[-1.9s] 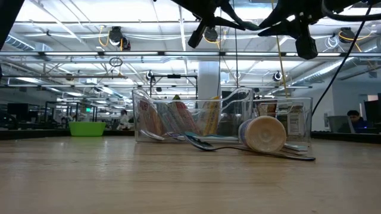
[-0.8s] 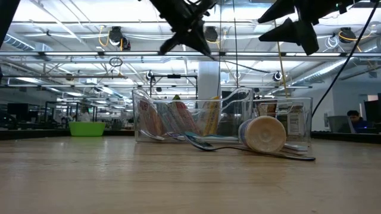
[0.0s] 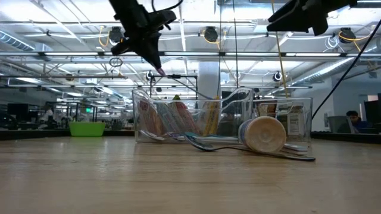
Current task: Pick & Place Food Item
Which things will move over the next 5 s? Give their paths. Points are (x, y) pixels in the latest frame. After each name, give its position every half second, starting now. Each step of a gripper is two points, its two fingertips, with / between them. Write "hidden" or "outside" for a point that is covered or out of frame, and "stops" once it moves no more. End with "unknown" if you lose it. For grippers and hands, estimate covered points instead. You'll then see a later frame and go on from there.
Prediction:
purple toothbrush: (188, 86) (191, 98) (197, 115) (194, 122) (196, 131) (198, 137) stops
robot's left gripper: (162, 68)/(162, 68) (168, 74)/(168, 74) (174, 98)/(174, 98) (173, 105)/(173, 105) (172, 106)/(176, 104) (183, 75)/(188, 69) outside outside outside outside outside
robot's right gripper: (267, 28)/(268, 20) (266, 34)/(267, 28) (271, 59)/(271, 51) (270, 61)/(270, 54) (271, 61)/(270, 54) (270, 61)/(270, 54) (268, 49)/(265, 48) (263, 38)/(262, 41) (272, 55)/(270, 60) (289, 43)/(277, 52) (277, 82)/(270, 82)

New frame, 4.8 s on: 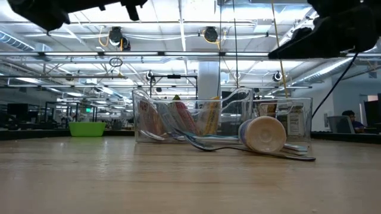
green and white toothbrush: (276, 146) (276, 146) (276, 146) (276, 146) (275, 146) (313, 140) (333, 113) (321, 75) (316, 48) (321, 47) (310, 58)
metal spoon: (248, 149) (248, 149) (248, 149) (248, 149) (248, 149) (235, 153) (227, 156) stops
robot's left gripper: outside outside outside outside outside outside (170, 4)/outside (196, 28)/outside (273, 31)/(279, 0) (296, 26)/outside (294, 31)/(295, 30)
robot's right gripper: (276, 54)/(268, 56) (268, 107)/(269, 108) (267, 124)/(271, 130) (262, 131)/(268, 138) (247, 140)/(254, 145) (270, 144)/(270, 145) (268, 72)/(268, 73) (257, 22)/(257, 22) (256, 9)/(256, 9) (259, 5)/(259, 5) (259, 4)/(258, 6)

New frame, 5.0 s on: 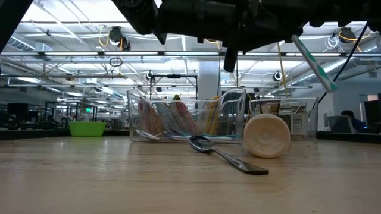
green and white toothbrush: (310, 58) (276, 47) (261, 33) (254, 31) (254, 29) (253, 26) (246, 12) (215, 24) (181, 59) (179, 98) (185, 124)
robot's left gripper: (294, 31)/(295, 30) (270, 23)/(271, 22) (249, 11)/(249, 11) (246, 10)/(246, 9) (243, 13)/(243, 12) (241, 16)/(247, 10) (209, 9)/outside outside outside outside outside
robot's right gripper: (259, 4)/(258, 6) outside (251, 27)/(256, 27) (248, 37)/(253, 36) (250, 34)/(251, 34) (252, 30)/(253, 29) (254, 12)/(255, 12) (220, 26)/(221, 27) (192, 64)/(192, 64) (200, 105)/(200, 105) (204, 128)/(204, 128)

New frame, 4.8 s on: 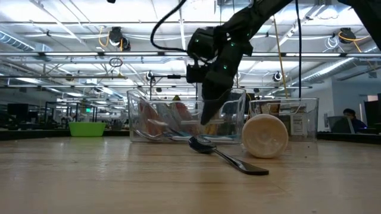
green and white toothbrush: (186, 122) (184, 127) (180, 132) stops
robot's right gripper: (203, 121)/(203, 121) (203, 126)/(203, 126) (194, 93)/(194, 96) (218, 22)/(215, 30) (254, 6)/(248, 19) outside/(255, 13) (258, 14)/(252, 26) (255, 8)/(251, 18) stops

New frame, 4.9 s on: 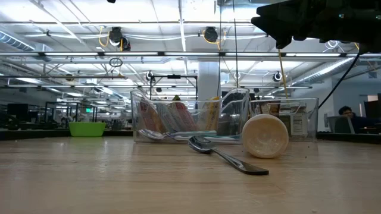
robot's left gripper: outside outside outside outside outside outside (225, 14)/outside (225, 6)/outside (226, 12)/outside (226, 14)/outside (226, 15)/outside
robot's right gripper: (255, 11)/(251, 19) (255, 11)/(251, 19) (255, 11)/(251, 19) (255, 19)/(250, 27) (257, 24)/(252, 30) (281, 7)/(270, 14) outside (380, 20)/(343, 32) outside outside outside

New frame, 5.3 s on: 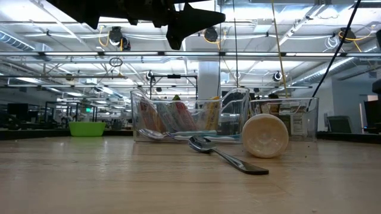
orange ramen packet: hidden hidden hidden hidden (307, 72) (286, 63) (265, 54) (243, 48) (222, 49) (211, 41) (211, 40)
robot's left gripper: (226, 16)/outside (226, 16)/outside (226, 16)/outside (226, 15)/outside (227, 4)/outside (219, 17)/(231, 1) (211, 9)/outside (219, 16)/(235, 3) (208, 6)/outside (202, 9)/(218, 4) (204, 19)/(219, 15)
robot's right gripper: outside outside outside (371, 86)/(371, 86) (283, 30)/(283, 30) (249, 14)/(249, 15) (249, 20)/(249, 20) (246, 23)/(246, 23) (222, 19)/(222, 19) (213, 9)/(213, 9) (212, 10)/(212, 10)

